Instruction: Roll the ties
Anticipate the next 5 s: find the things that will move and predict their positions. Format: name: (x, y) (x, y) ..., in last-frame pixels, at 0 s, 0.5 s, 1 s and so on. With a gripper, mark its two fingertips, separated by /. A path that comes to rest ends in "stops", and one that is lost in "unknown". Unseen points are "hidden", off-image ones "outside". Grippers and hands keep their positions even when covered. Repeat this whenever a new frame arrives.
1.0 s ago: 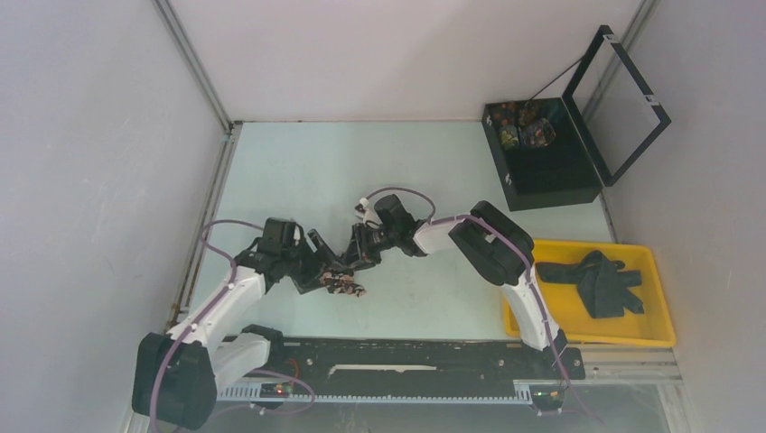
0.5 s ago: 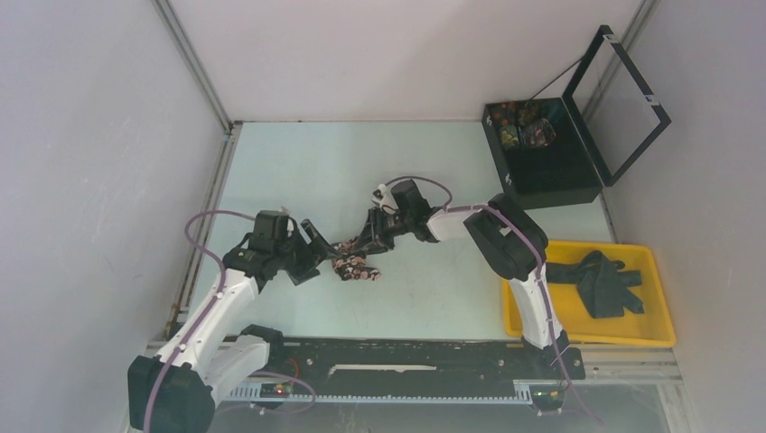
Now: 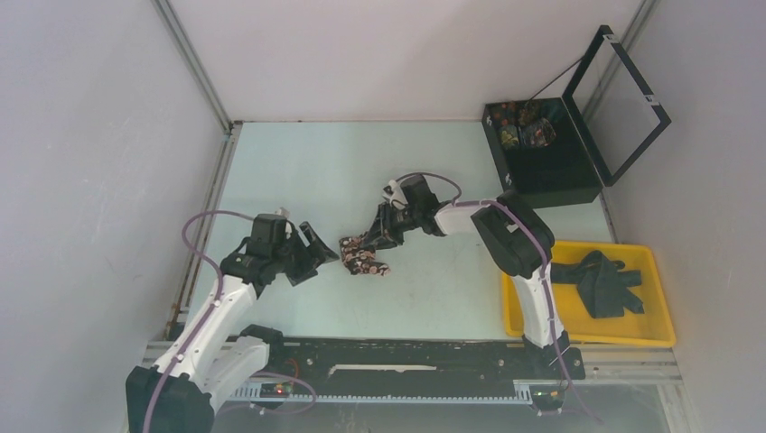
rolled floral tie: (361, 256) (411, 216) (461, 177) (517, 138) (532, 135) (525, 144) (522, 151) (523, 155) stops
robot's left gripper: (318, 271)/(336, 256) (313, 273)/(333, 259) (308, 267)/(329, 254) (305, 269)/(327, 258) stops
robot's right gripper: (362, 245)/(364, 247) (397, 211)/(398, 214) (465, 166)/(466, 169) (528, 130)/(529, 133) (544, 127)/(545, 130) (539, 136)/(540, 138) (531, 148)/(533, 151) (528, 157)/(530, 159) (521, 158)/(524, 159) (518, 164)/(521, 164) (515, 165)/(531, 165)

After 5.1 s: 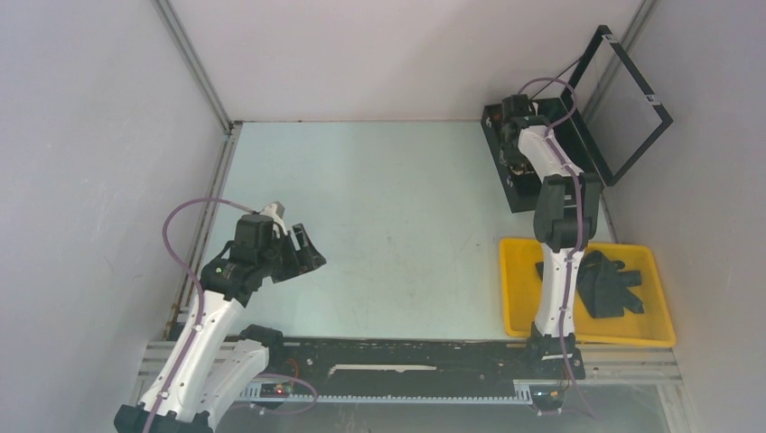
robot's left gripper: (301, 268)/(323, 259) (300, 267)/(323, 259) (300, 267)/(323, 259) (300, 267)/(323, 259) (301, 268)/(324, 260) (301, 268)/(324, 260) (301, 268)/(324, 260) (301, 264)/(324, 256) (285, 246)/(315, 236) (254, 247)/(287, 236) (248, 249)/(282, 238)
robot's right gripper: (511, 164)/(528, 165) (510, 174)/(514, 175) (512, 173)/(515, 174) (532, 165)/(539, 168) (525, 162)/(529, 163) (517, 167)/(519, 168) (522, 170)/(525, 172) (529, 125)/(548, 133) (490, 136)/(522, 138) (466, 202)/(491, 201) (460, 224)/(487, 221)

